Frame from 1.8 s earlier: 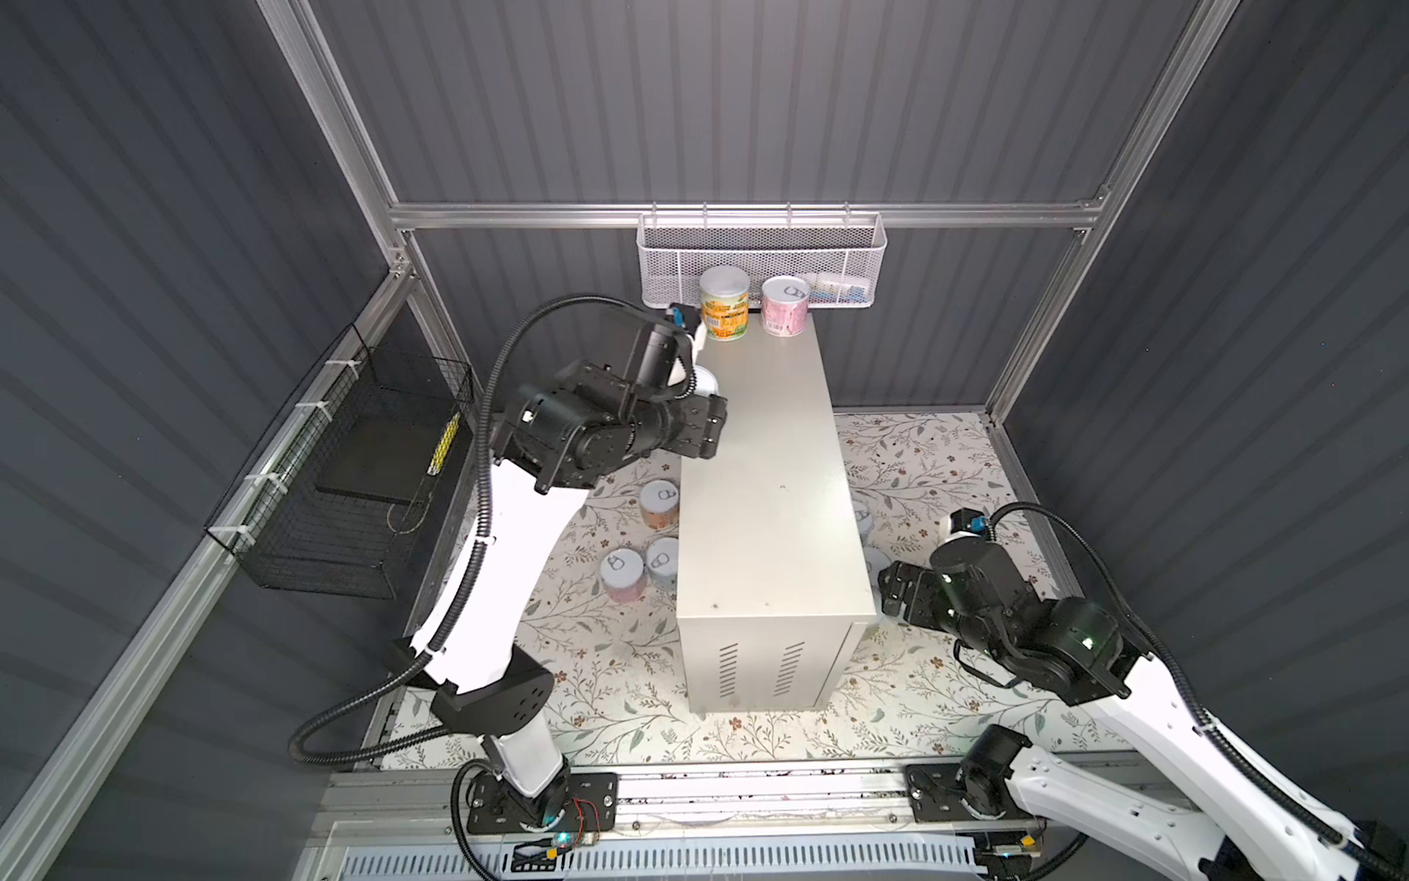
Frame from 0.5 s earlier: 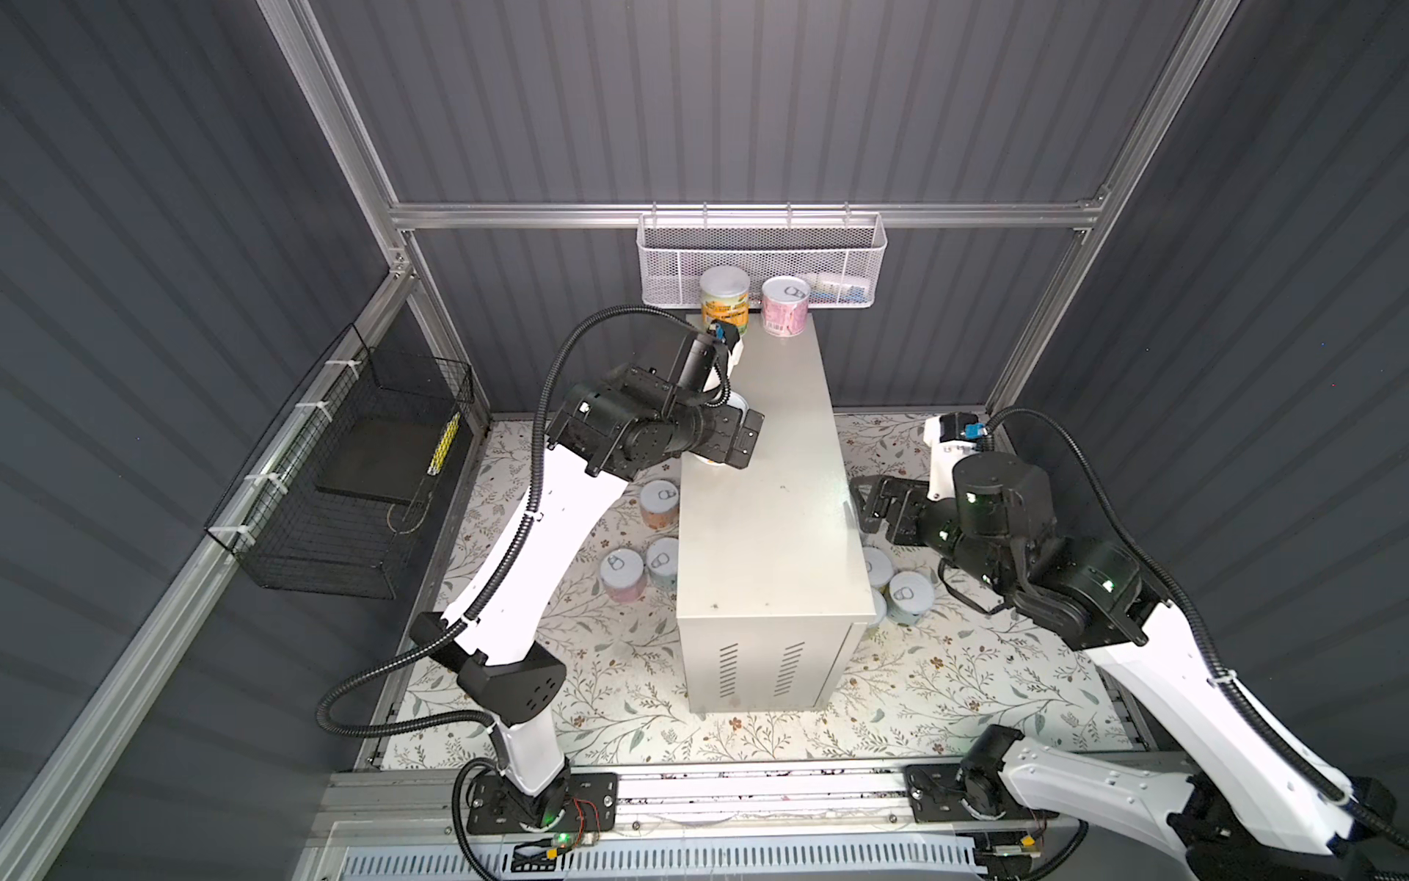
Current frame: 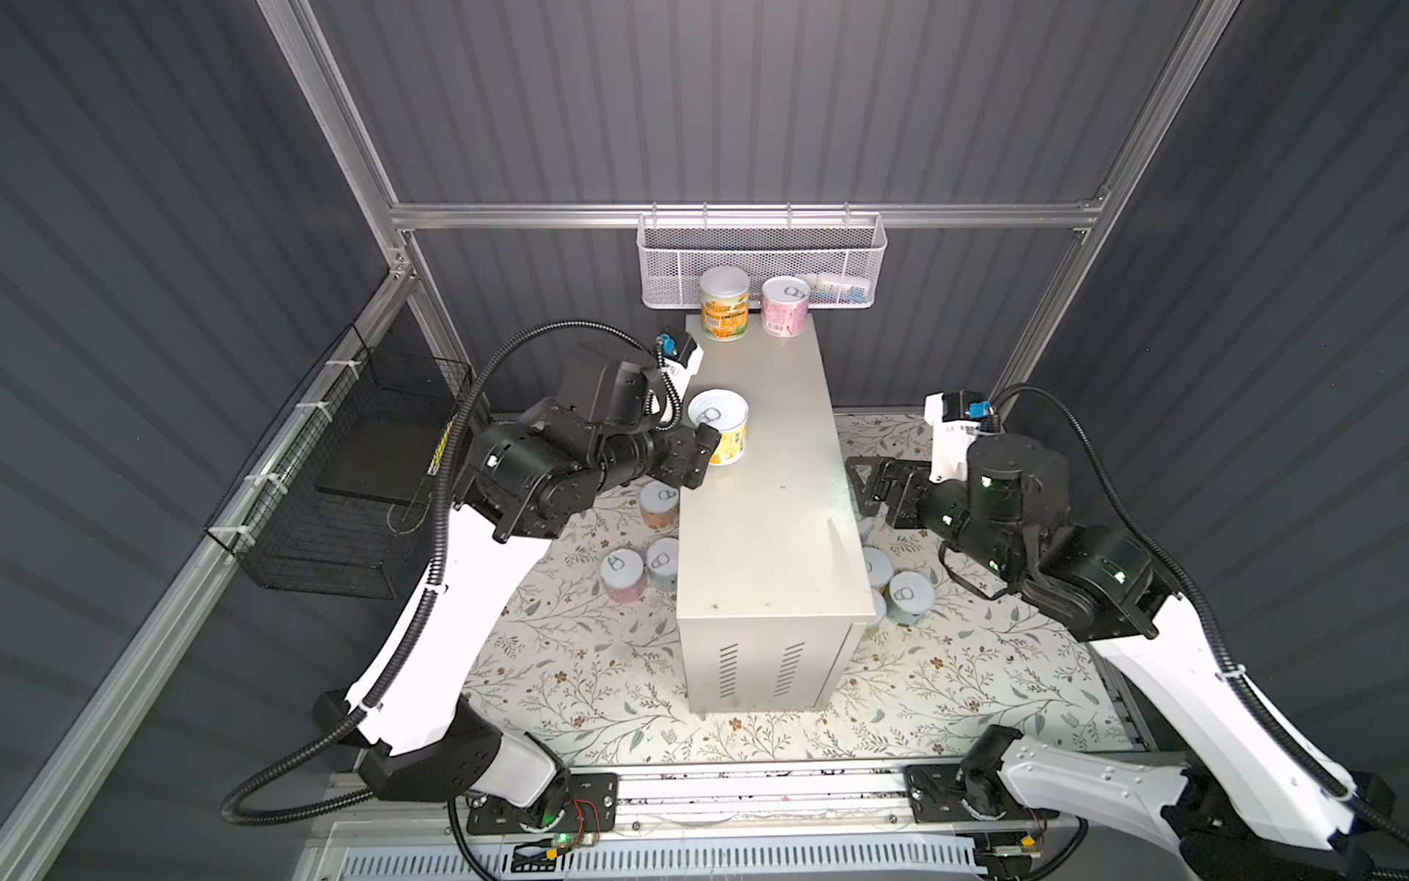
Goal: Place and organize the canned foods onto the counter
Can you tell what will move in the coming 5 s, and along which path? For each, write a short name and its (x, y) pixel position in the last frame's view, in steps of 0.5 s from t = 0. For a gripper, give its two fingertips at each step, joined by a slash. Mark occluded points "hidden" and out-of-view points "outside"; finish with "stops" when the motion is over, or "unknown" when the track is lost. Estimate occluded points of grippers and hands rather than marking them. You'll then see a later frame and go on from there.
yellow can: (718, 427) (721, 423) (722, 406) (714, 376) (723, 353) (724, 341) stops
robot's left gripper: (666, 416)/(720, 440) (683, 430)/(731, 453) (692, 414)/(734, 430) (688, 389)/(729, 401) (695, 365)/(731, 374) (701, 357)/(736, 366) (699, 355)/(733, 363) (688, 354)/(742, 365) (641, 392)/(702, 404) (611, 496)/(668, 502) (629, 508)/(682, 510)
robot's right gripper: (849, 459)/(904, 463) (844, 461)/(898, 463) (843, 464)/(899, 468) (829, 471)/(883, 475) (825, 466)/(879, 471) (825, 460)/(878, 465) (828, 459)/(881, 465) (878, 462)/(935, 472) (915, 545)/(974, 566) (900, 589)/(951, 614) (886, 582)/(931, 604)

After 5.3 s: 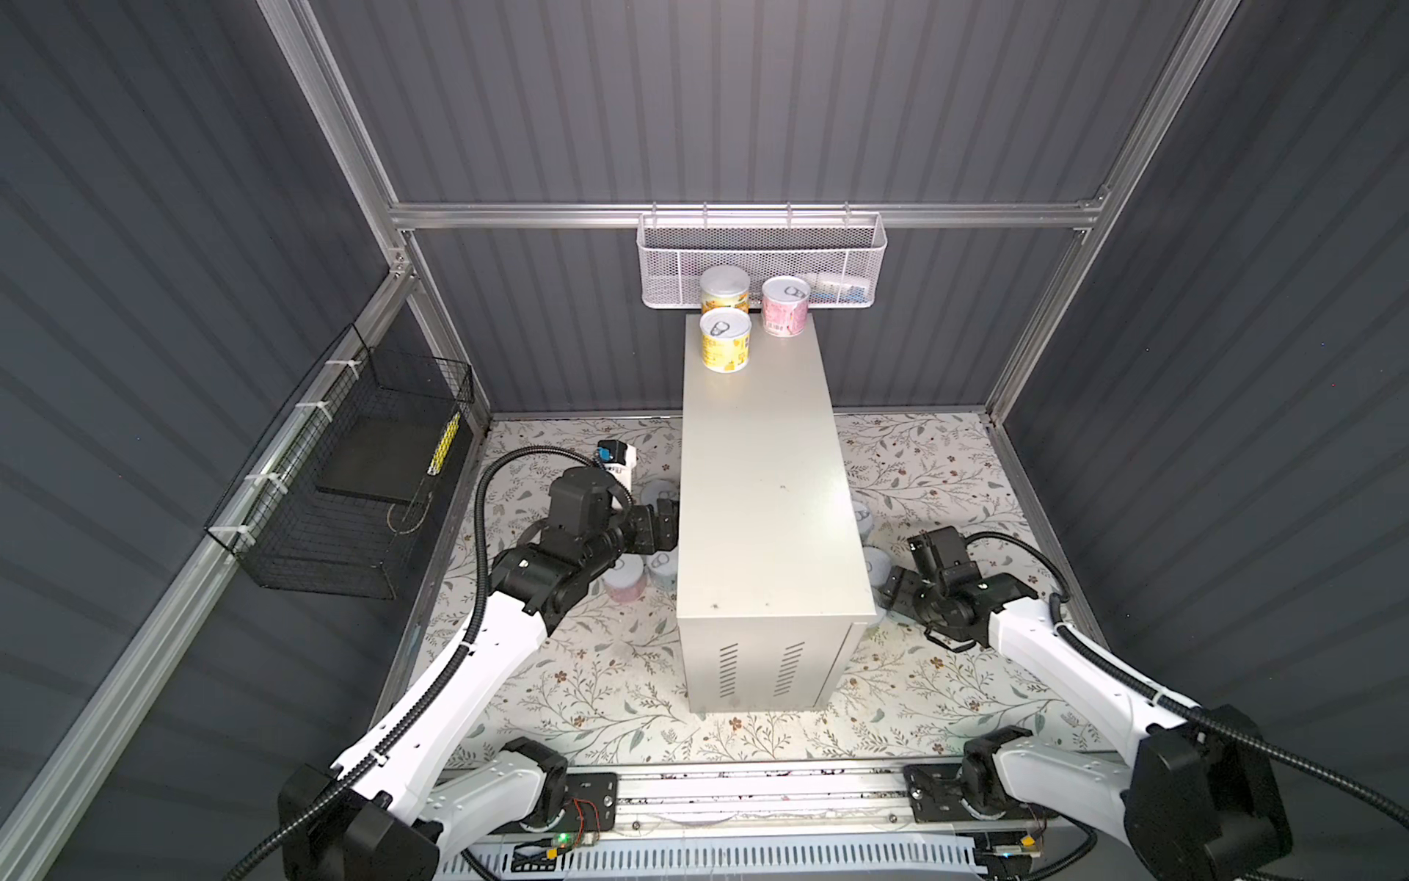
light blue can: (909, 597) (909, 597) (909, 597) (916, 587) (934, 561) (926, 523) (878, 465) (833, 460) (813, 459) stops
robot's left gripper: (631, 506)/(683, 508) (632, 507)/(684, 509) (634, 509)/(684, 510) (634, 510)/(685, 511) (631, 504)/(683, 507) (627, 495)/(681, 499) (626, 491)/(680, 497) (617, 488)/(672, 494) (612, 490)/(669, 496) stops
robot's right gripper: (886, 586)/(932, 607) (891, 583)/(935, 604) (895, 579)/(935, 600) (897, 576)/(935, 595) (904, 568)/(944, 587) (934, 498)/(979, 517) (861, 454)/(911, 457) (808, 453)/(858, 448) (788, 456)/(836, 450) (779, 451)/(828, 444) (770, 441)/(826, 431)

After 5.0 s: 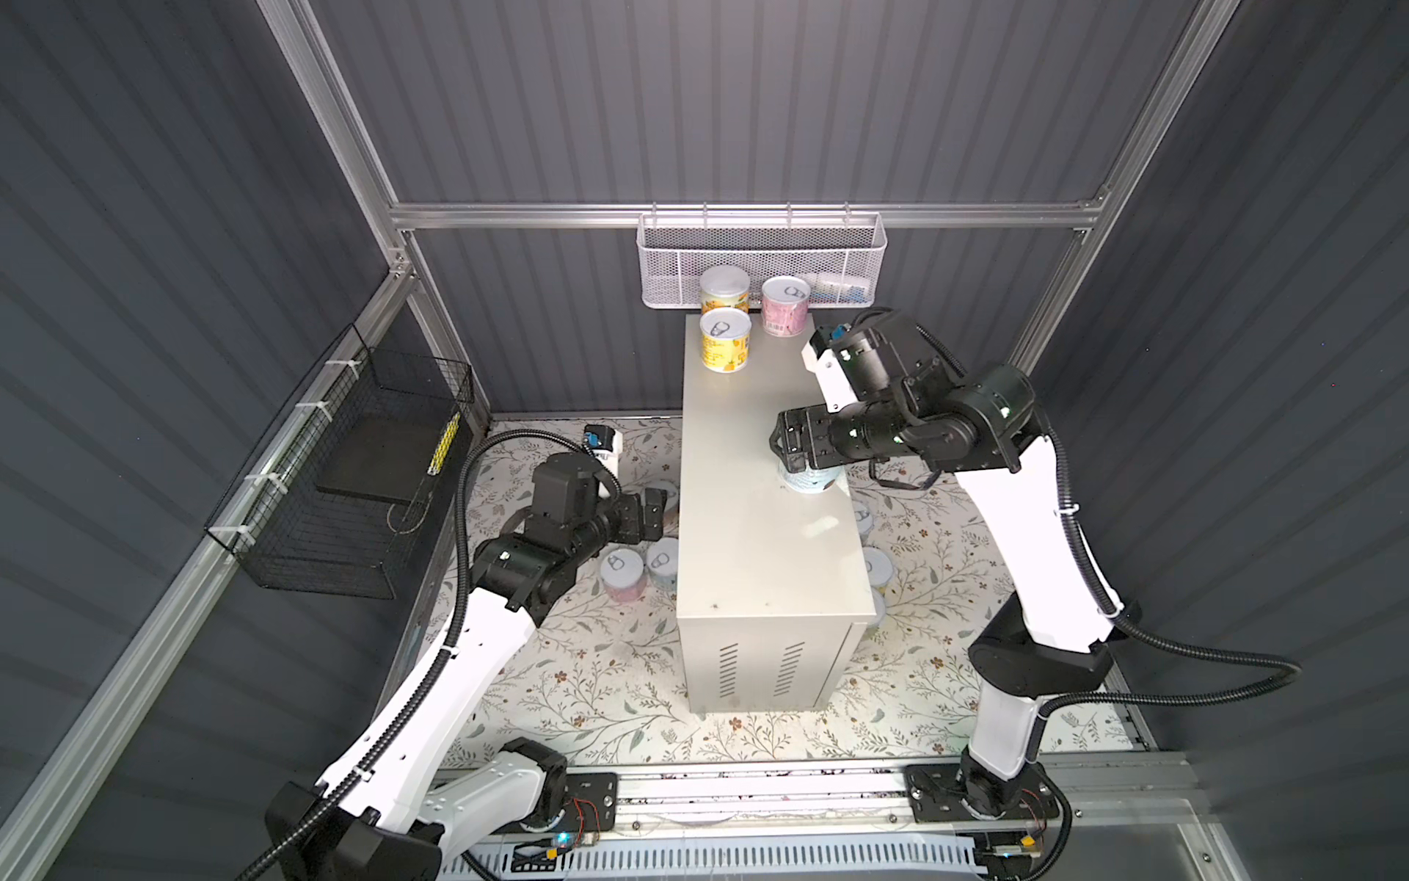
light blue can: (808, 456) (812, 452) (812, 452) (804, 427) (793, 388) (786, 357) (784, 345) stops
robot's left gripper: (604, 490)/(664, 495) (604, 490)/(664, 495) (606, 491)/(665, 495) (606, 490)/(665, 495) (607, 491)/(666, 495) (606, 491)/(664, 495) (603, 491)/(662, 494) (603, 491)/(662, 494) (602, 492)/(660, 495) (595, 500)/(654, 498) (571, 541)/(632, 532)
robot's right gripper: (770, 441)/(826, 431) (817, 464)/(869, 451) (806, 485)/(833, 478) (800, 442)/(830, 438) (787, 406)/(817, 403) (782, 370)/(810, 370) (780, 357)/(809, 357) (783, 354)/(812, 356) (784, 350)/(814, 353) (788, 378)/(831, 376) (863, 479)/(915, 479)

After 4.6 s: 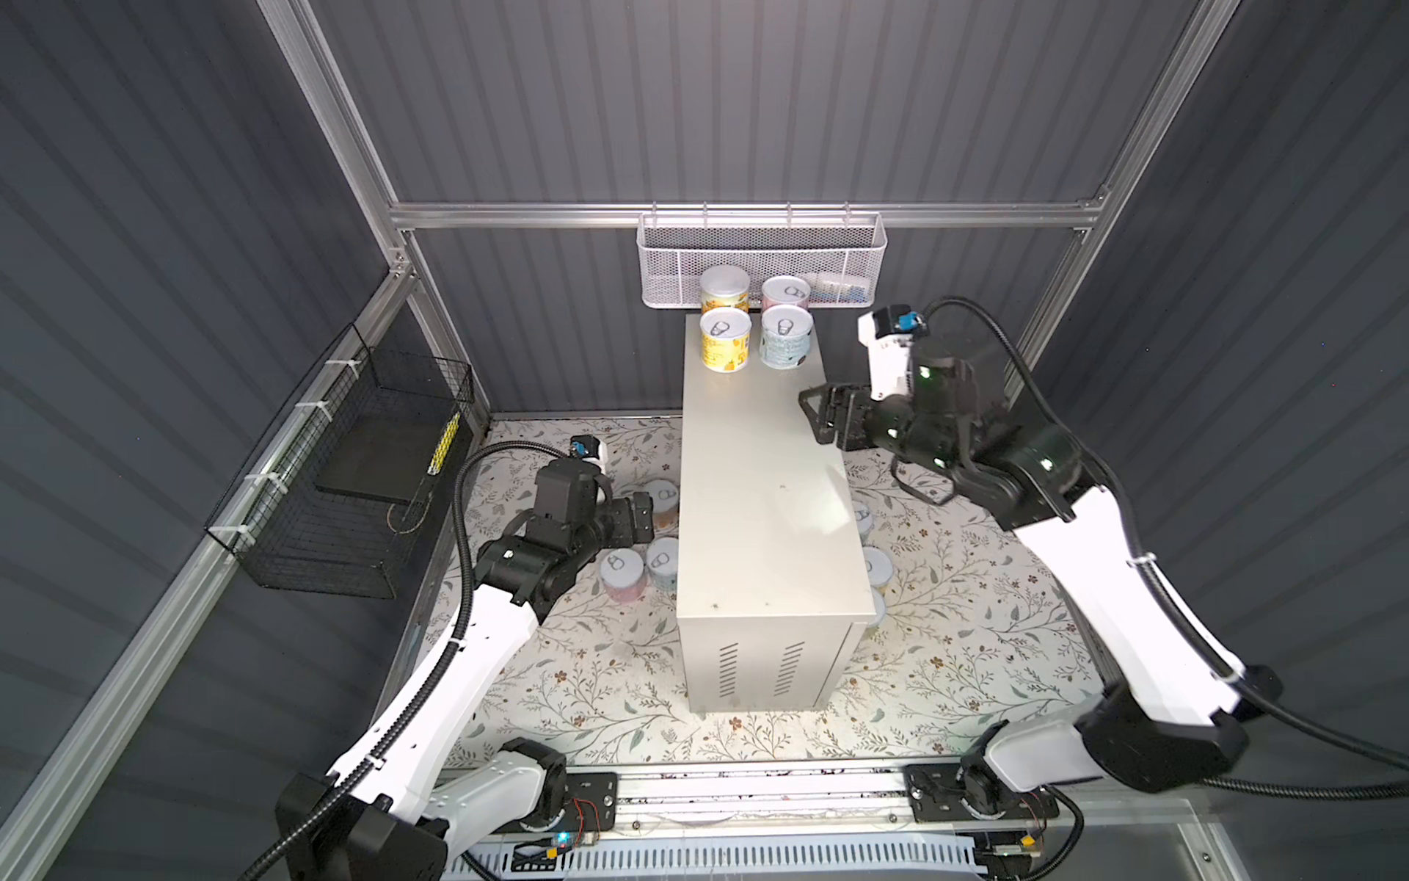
robot's left gripper: (590, 506)/(649, 502) (571, 545)/(631, 535) (575, 565)/(634, 555) (590, 580)/(645, 570) (599, 582)/(652, 572) (595, 584)/(646, 573) (597, 582)/(646, 568) (597, 582)/(645, 568) (599, 583)/(642, 570) (594, 588)/(632, 577) (590, 514)/(633, 506)
robot's right gripper: (803, 394)/(848, 390) (894, 486)/(950, 490) (885, 561)/(935, 575) (875, 557)/(925, 572) stops

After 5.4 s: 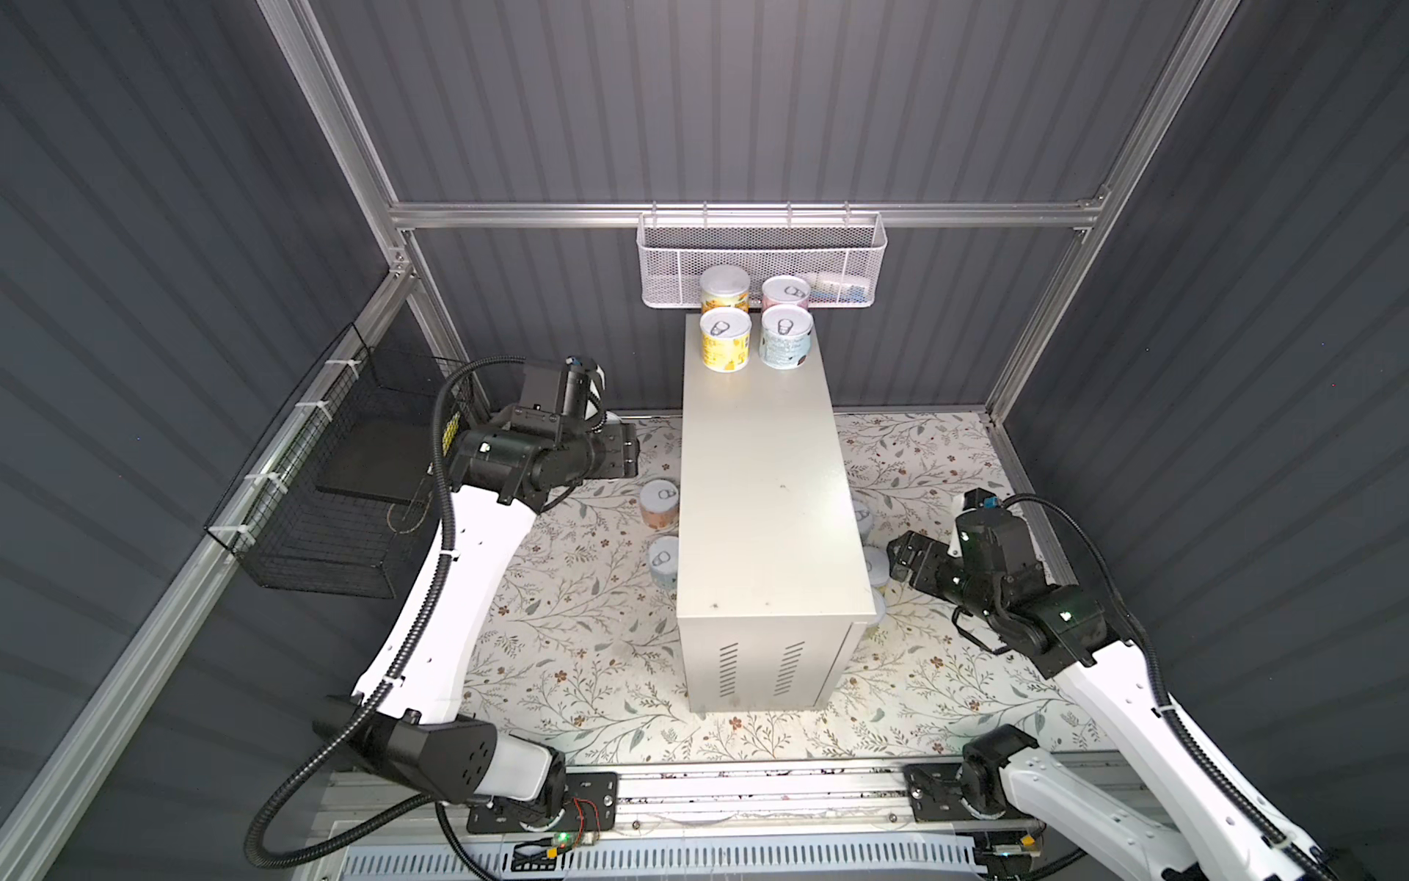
pink can: hidden hidden hidden hidden hidden hidden (725, 413) (728, 408) (729, 397) (725, 377) (727, 371)
robot's left gripper: (587, 449)/(634, 448) (605, 402)/(656, 411) (654, 386)/(703, 399) (689, 400)/(736, 419) (701, 399)/(746, 418) (707, 391)/(765, 416) (701, 385)/(762, 411) (688, 413)/(742, 435) (699, 404)/(741, 418) (695, 386)/(733, 396) (701, 379)/(739, 389)
robot's right gripper: (889, 543)/(938, 562) (895, 541)/(943, 560) (899, 541)/(947, 562) (902, 538)/(950, 558) (901, 537)/(952, 558) (899, 537)/(950, 558) (895, 531)/(945, 552) (885, 521)/(933, 541) stops

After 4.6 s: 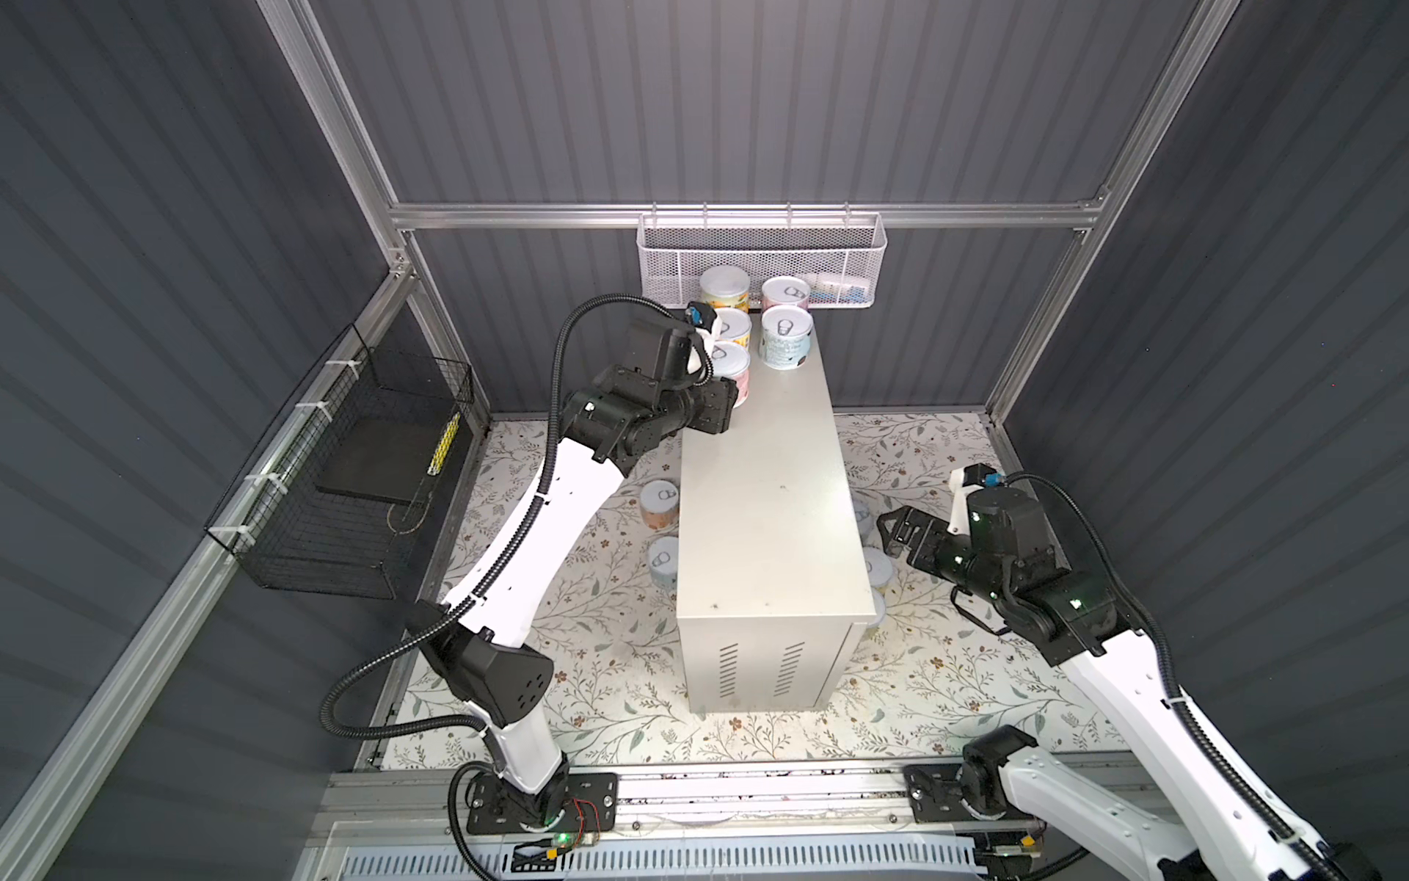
robot's left gripper: (698, 384)/(736, 394) (701, 380)/(741, 390) (674, 394)/(734, 409) (622, 427)/(689, 442) (594, 488)/(661, 499) (584, 548)/(646, 547) (599, 562)/(657, 555) (604, 559)/(659, 551) (616, 550)/(670, 544) stops
robot's right gripper: (880, 516)/(928, 536) (879, 516)/(927, 536) (886, 523)/(934, 543) (886, 551)/(934, 571) (882, 563)/(930, 584) (871, 588)/(922, 608) (851, 601)/(901, 618) (837, 591)/(886, 605) (827, 596)/(875, 607) stops

